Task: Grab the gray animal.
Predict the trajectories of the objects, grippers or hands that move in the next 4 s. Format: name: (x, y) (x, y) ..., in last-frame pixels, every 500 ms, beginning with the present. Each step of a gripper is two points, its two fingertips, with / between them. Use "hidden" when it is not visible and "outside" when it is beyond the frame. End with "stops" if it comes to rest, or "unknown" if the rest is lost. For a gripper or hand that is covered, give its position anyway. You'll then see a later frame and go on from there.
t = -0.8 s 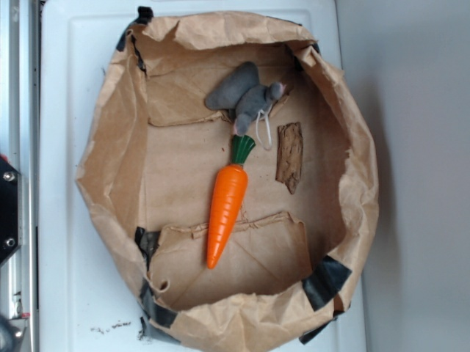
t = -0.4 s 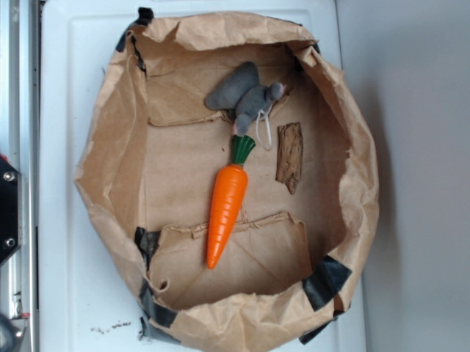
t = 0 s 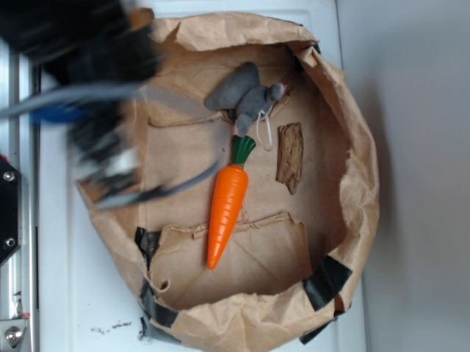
gray plush animal: (245, 97) (245, 97) (245, 97) hidden hidden (244, 96) (244, 95) (247, 94) (242, 84)
black robot gripper: (92, 121)/(128, 110) (135, 90)/(174, 86) (170, 121)/(211, 115) (230, 148)/(271, 140) (246, 132)/(286, 125) (243, 112)/(282, 105) (237, 104)/(270, 97) (246, 99)/(270, 92) (246, 84)/(265, 78)

